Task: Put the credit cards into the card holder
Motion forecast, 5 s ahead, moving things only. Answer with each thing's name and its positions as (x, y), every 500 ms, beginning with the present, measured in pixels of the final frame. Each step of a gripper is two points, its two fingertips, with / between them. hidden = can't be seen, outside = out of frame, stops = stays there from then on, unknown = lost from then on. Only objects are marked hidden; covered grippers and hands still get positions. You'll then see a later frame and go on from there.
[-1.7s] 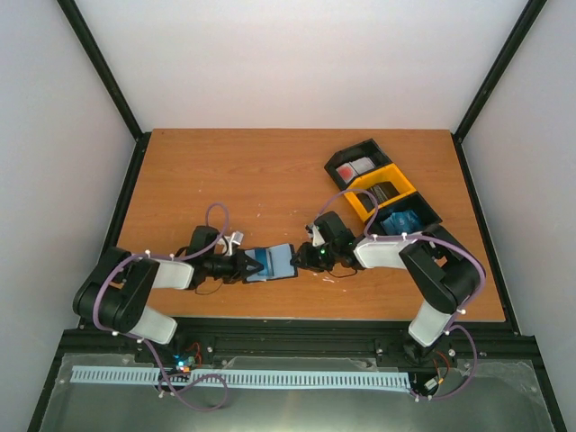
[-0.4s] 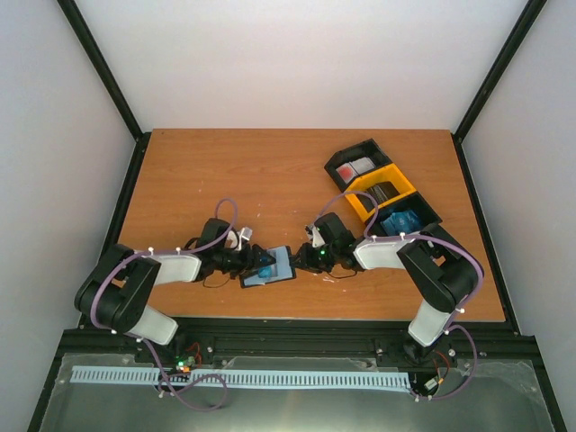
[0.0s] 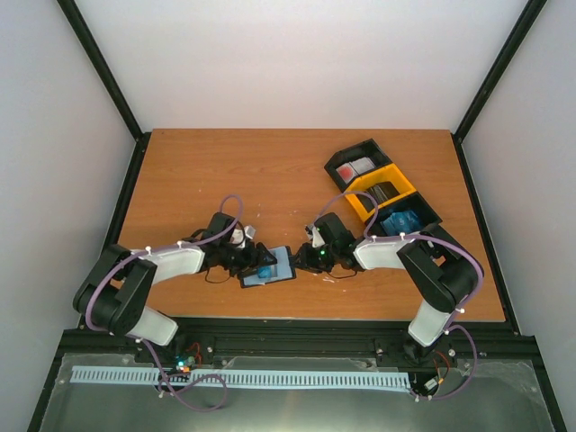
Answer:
robot's left gripper: (261, 270)/(276, 262) (266, 269)/(282, 263) (268, 269)/(285, 263) (261, 270)/(281, 265) (265, 271)/(280, 268) (269, 271)/(284, 268) (256, 262)/(274, 259) (243, 235)/(261, 232) (243, 243)/(261, 241) stops
robot's right gripper: (290, 264)/(295, 265) (290, 264)/(295, 265) (290, 264)/(295, 265) (290, 264)/(295, 265) (290, 264)/(295, 265) (290, 264)/(295, 265) (316, 225)/(325, 226) (384, 214)/(398, 215) (393, 225)/(411, 226) (388, 223)/(407, 223) (393, 222)/(414, 221)

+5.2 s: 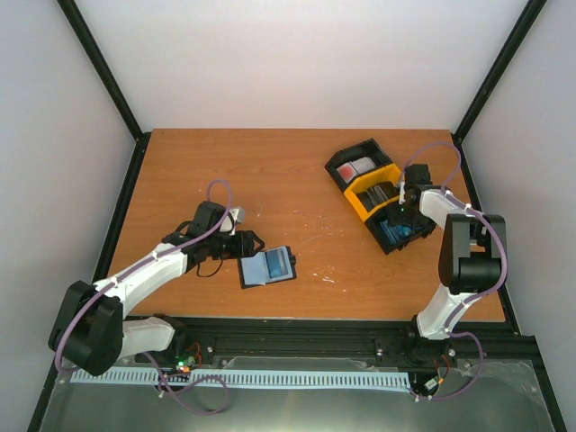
blue credit card: (397, 226) (394, 226) (393, 225) (393, 226) (392, 227) (391, 227) (389, 228) (384, 229) (379, 229) (368, 231) (363, 232)
black and yellow card bins: (382, 194) (381, 193) (381, 193) (381, 193) (380, 193) (379, 193) (378, 194) (375, 195) (374, 195) (367, 197) (364, 198)
robot's left gripper: (246, 247)/(263, 245) (246, 247)/(263, 245) (246, 247)/(263, 245) (246, 248)/(263, 245) (246, 248)/(263, 246) (246, 249)/(263, 247) (245, 246)/(263, 244) (245, 241)/(264, 240) (249, 219)/(269, 217) (253, 210)/(273, 209) (251, 209)/(272, 210)
robot's right gripper: (390, 221)/(411, 221) (390, 220)/(409, 220) (391, 219)/(406, 219) (382, 220)/(398, 221) (383, 221)/(402, 222) (379, 222)/(398, 222) (370, 223)/(384, 225) (373, 225)/(385, 226) (367, 221)/(380, 223) (356, 223)/(367, 227) (353, 227)/(360, 230)

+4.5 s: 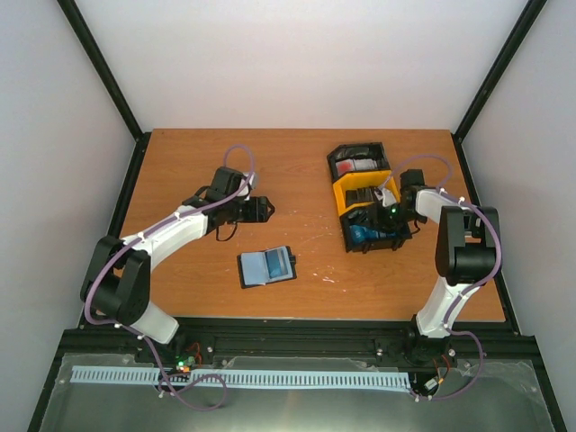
blue credit card: (367, 231) (363, 232) (359, 232) (355, 232) (351, 231) stops
black and yellow card bins: (366, 197) (364, 198) (362, 199) (360, 199) (358, 200) stops
robot's right gripper: (356, 224)/(366, 228) (353, 227)/(360, 230) (350, 229)/(358, 232) (347, 228)/(353, 229) (344, 226)/(349, 228) (341, 224)/(347, 227) (337, 222)/(342, 224) (332, 218)/(337, 221) (324, 218)/(330, 220) (326, 221)/(335, 223) (320, 223)/(333, 224)

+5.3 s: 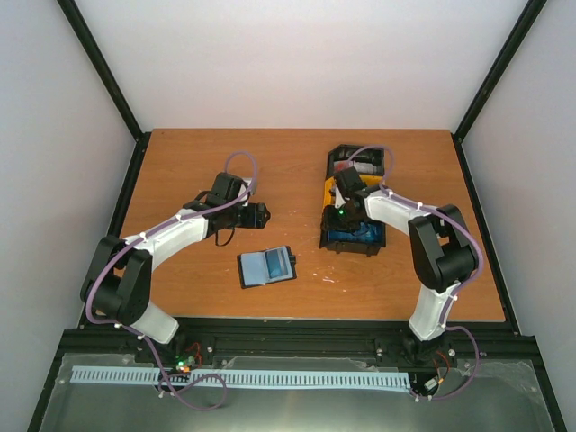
blue credit card: (347, 229) (347, 229) (347, 229) (348, 226) (310, 227) (281, 244) (273, 257) (267, 263) (263, 264) stops
robot's left gripper: (248, 214)/(269, 215) (247, 214)/(268, 215) (247, 215)/(268, 216) (246, 215)/(267, 215) (238, 233)/(258, 229) (233, 269)/(245, 263) (236, 268)/(245, 264) stops
robot's right gripper: (322, 227)/(334, 228) (326, 226)/(336, 227) (333, 226)/(338, 227) (341, 222)/(341, 222) (324, 206)/(325, 206) (274, 253)/(274, 253) (270, 256)/(271, 256) (268, 260)/(269, 260) (263, 262)/(264, 262) (262, 263)/(262, 263) (266, 264)/(267, 264)

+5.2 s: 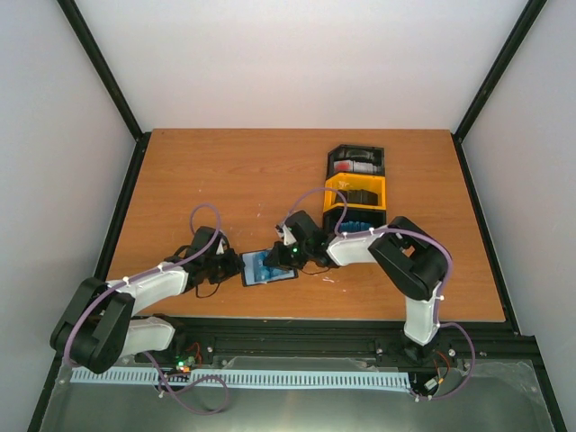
black card holder: (269, 266) (271, 266) (274, 266) (275, 266) (276, 266) (277, 266) (278, 264) (278, 262) (278, 260) (281, 259) (283, 259)
robot's left gripper: (241, 266)/(244, 264) (241, 266)/(244, 264) (242, 267)/(246, 265) (245, 266)/(249, 265) (238, 270)/(251, 263) (244, 272)/(261, 263) (249, 270)/(265, 261) (256, 264)/(269, 258) (259, 263)/(272, 258) stops
robot's right gripper: (264, 264)/(264, 264) (261, 265)/(268, 266) (261, 267)/(272, 267) (255, 270)/(270, 267) (282, 252)/(299, 249) (301, 257)/(315, 253) (303, 264)/(313, 260) (292, 265)/(301, 262) (278, 263)/(289, 260) (291, 253)/(301, 251) (303, 252)/(318, 251)

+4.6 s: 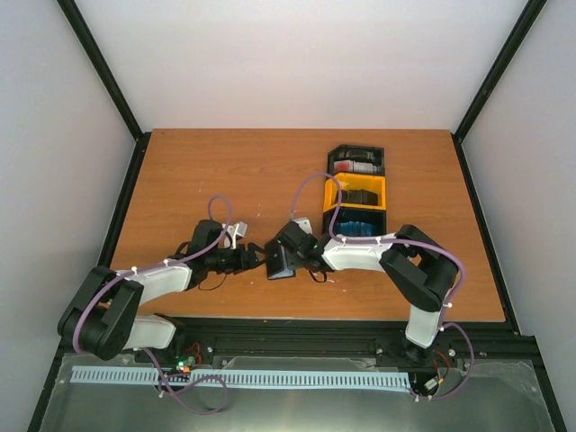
black card holder: (282, 259) (283, 259) (285, 259) (287, 259) (291, 258) stops
robot's left gripper: (258, 261)/(271, 256) (261, 261)/(273, 256) (269, 255)/(283, 251) (268, 255)/(282, 250) (268, 255)/(282, 250) (269, 255)/(283, 251) (272, 255)/(284, 251) (278, 253)/(289, 249) stops
robot's right gripper: (294, 253)/(304, 251) (304, 251)/(319, 250) (302, 248)/(319, 248) (301, 263)/(315, 259) (297, 262)/(310, 256) (310, 253)/(325, 251) (299, 242)/(314, 240) (295, 245)/(310, 243) (300, 246)/(311, 244) (307, 247)/(311, 246) (302, 247)/(303, 247)

